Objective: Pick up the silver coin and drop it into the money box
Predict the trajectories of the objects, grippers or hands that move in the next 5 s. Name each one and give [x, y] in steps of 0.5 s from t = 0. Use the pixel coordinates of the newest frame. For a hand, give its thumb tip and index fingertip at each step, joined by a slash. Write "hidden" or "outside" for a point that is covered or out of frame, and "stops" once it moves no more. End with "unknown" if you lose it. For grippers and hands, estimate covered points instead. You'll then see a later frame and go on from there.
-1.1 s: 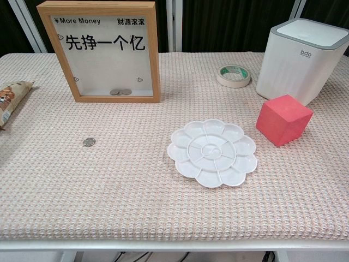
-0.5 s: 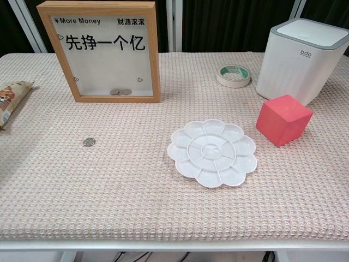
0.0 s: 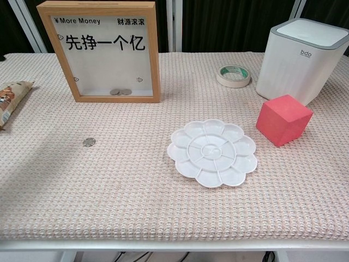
black and silver robot hand: outside [47, 152]/[78, 100] [54, 158]/[78, 119] [67, 155]/[82, 132] [75, 155]/[89, 135] [79, 153]/[91, 138] [83, 150]/[92, 139] [88, 147]/[94, 139] [89, 145]/[93, 137] [89, 143]/[91, 134] [89, 140]/[90, 132]

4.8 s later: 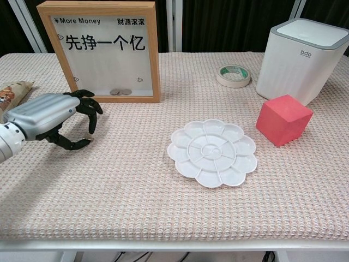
silver coin: [88, 139] [88, 135] [86, 135] [71, 133] hidden hidden hidden hidden hidden [94, 2] [92, 3]
black and silver robot hand: [89, 141]/[91, 133] [89, 138]/[89, 132] [87, 136]/[86, 133] [73, 135]/[71, 131] outside outside outside outside outside [100, 1]/[95, 0] [97, 1]/[93, 0]

